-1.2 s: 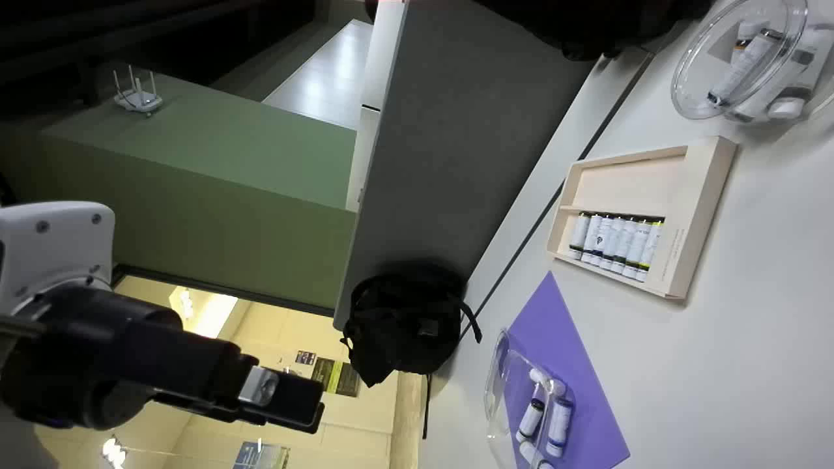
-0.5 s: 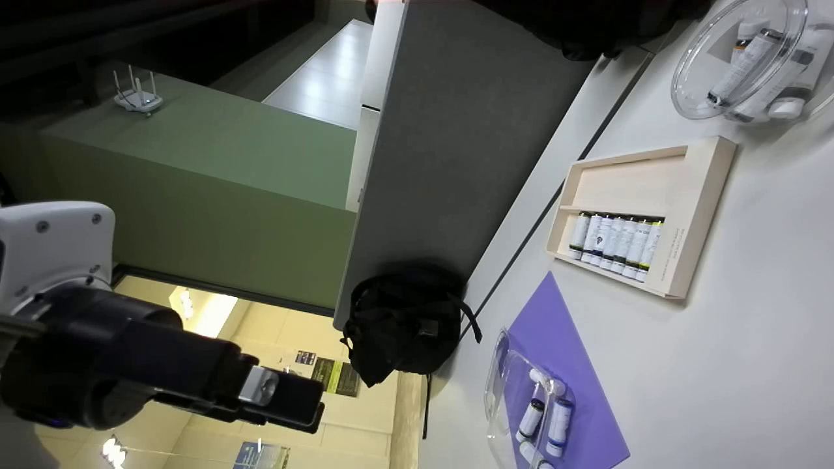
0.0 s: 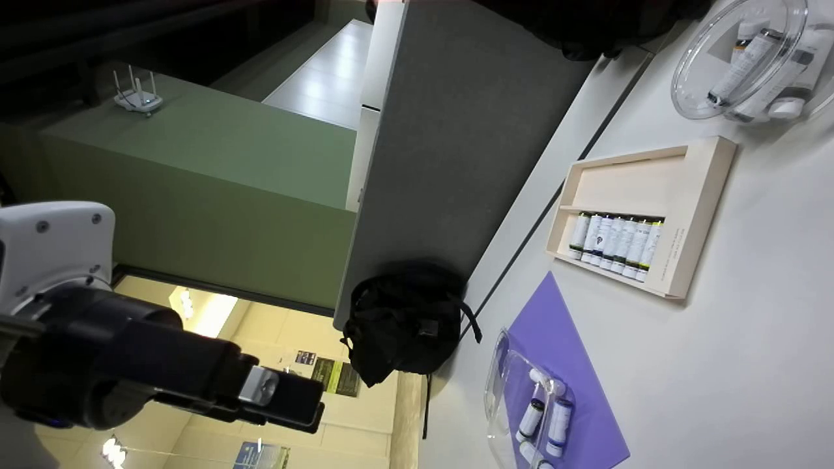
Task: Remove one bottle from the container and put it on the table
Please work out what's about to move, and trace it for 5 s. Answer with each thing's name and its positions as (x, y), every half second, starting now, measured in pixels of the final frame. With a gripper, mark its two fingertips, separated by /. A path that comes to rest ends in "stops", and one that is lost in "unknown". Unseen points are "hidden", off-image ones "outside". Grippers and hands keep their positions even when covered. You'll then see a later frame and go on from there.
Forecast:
white paint bottle with dark band: (559, 426) (559, 426) (559, 426) (559, 426) (559, 426) (559, 426) (559, 426) (555, 425) (548, 422) (542, 420) (525, 408)
gripper: (318, 398)/(319, 416) (333, 378)/(329, 398) (431, 330)/(408, 343) (448, 376)/(427, 374) (451, 375)/(429, 373) (489, 410)/(465, 397) (518, 430)/(494, 413) (550, 429)/(524, 411) (555, 430)/(529, 412) (552, 426)/(538, 417) (538, 415)/(530, 410)

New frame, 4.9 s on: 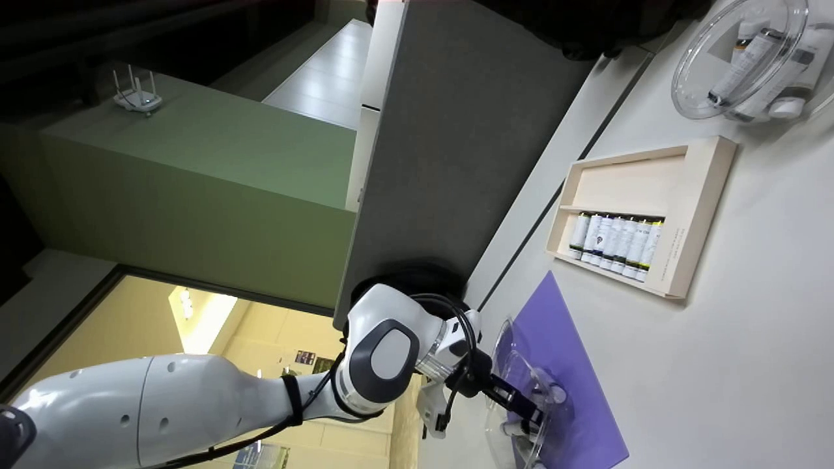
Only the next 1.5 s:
white paint bottle with dark band: (536, 417) (499, 383) (502, 340) (540, 329)
gripper: (546, 421)/(538, 416) (505, 388)/(498, 383) (511, 346)/(503, 342) (550, 333)/(540, 327)

